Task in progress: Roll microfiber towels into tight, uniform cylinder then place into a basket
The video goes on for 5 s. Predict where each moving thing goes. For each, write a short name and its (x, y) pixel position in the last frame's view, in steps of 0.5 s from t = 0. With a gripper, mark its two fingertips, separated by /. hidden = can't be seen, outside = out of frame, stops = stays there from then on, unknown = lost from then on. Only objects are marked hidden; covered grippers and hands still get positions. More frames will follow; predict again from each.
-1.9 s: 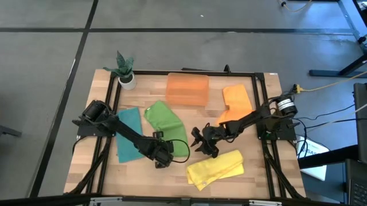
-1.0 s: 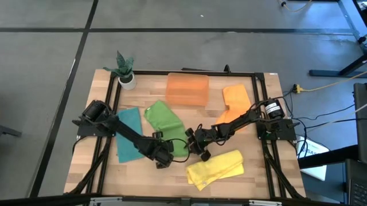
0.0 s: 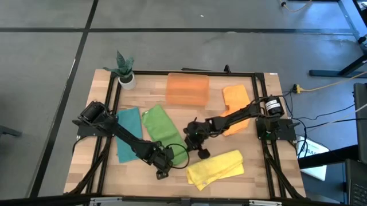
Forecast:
robot's left gripper: (165, 163)/(165, 163) (164, 163)/(164, 163) (164, 162)/(165, 163) (163, 163)/(164, 166) (170, 169)/(170, 172) (176, 169)/(176, 172) (176, 166)/(176, 169) (174, 163)/(174, 165) (173, 158)/(173, 160) (174, 152)/(175, 154) (172, 150)/(173, 153)

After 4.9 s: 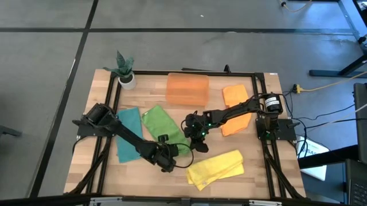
robot's left gripper: (173, 150)/(173, 153) (170, 153)/(170, 155) (169, 154)/(169, 156) (168, 154)/(168, 157) (167, 154)/(168, 156) (167, 154)/(168, 156) (167, 154)/(167, 157) (164, 156)/(164, 159) (164, 157)/(164, 160) (167, 161)/(167, 163) (168, 158)/(168, 160)
robot's right gripper: (190, 150)/(190, 150) (188, 144)/(188, 144) (186, 144)/(185, 142) (184, 141)/(183, 138) (188, 150)/(187, 147) (184, 152)/(182, 148) (183, 147)/(182, 144) (182, 144)/(181, 141) stops

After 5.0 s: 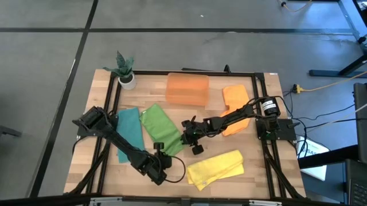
robot's right gripper: (183, 143)/(181, 140) (183, 143)/(181, 140) (183, 143)/(181, 140) (183, 143)/(181, 140) (184, 150)/(182, 147) (183, 147)/(180, 145) (182, 144)/(182, 144) (185, 148)/(185, 148) (187, 155)/(187, 155) (184, 146)/(184, 146) (182, 140)/(182, 139)

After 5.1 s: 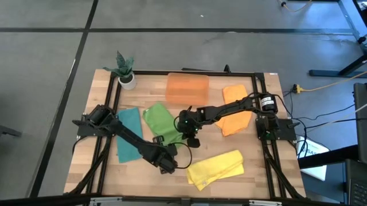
robot's left gripper: (167, 154)/(167, 154) (165, 149)/(165, 149) (165, 155)/(165, 155) (165, 156)/(165, 156) (166, 156)/(166, 156) (167, 154)/(167, 154) (166, 151)/(166, 151) (162, 142)/(162, 142) (162, 145)/(162, 145) (161, 144)/(162, 145) (162, 139)/(163, 141)
robot's right gripper: (182, 139)/(182, 139) (183, 139)/(183, 139) (183, 140)/(183, 140) (179, 134)/(179, 134) (176, 131)/(176, 131) stops

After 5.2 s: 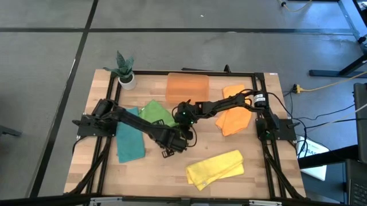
robot's left gripper: (164, 137)/(164, 140) (159, 133)/(160, 135) (165, 140)/(165, 142) (164, 141)/(165, 143) (163, 140)/(164, 142) (157, 137)/(158, 139) (154, 141)/(155, 143) stops
robot's right gripper: (178, 131)/(178, 130) (178, 130)/(178, 130) (178, 131)/(178, 131) (178, 135)/(178, 132) (176, 127)/(176, 123) (182, 129)/(181, 125) (183, 140)/(181, 136) (183, 142)/(181, 137) (184, 151)/(181, 147) (179, 145)/(176, 141) (182, 145)/(179, 141)

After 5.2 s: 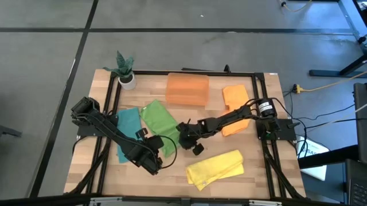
robot's right gripper: (182, 144)/(180, 140) (182, 144)/(181, 143) (180, 143)/(180, 143) (179, 131)/(179, 131) (178, 129)/(178, 128) (178, 128)/(178, 127) (177, 128)/(177, 127) (176, 129)/(176, 126) (172, 127)/(171, 123) (171, 127)/(170, 123) (173, 137)/(171, 133)

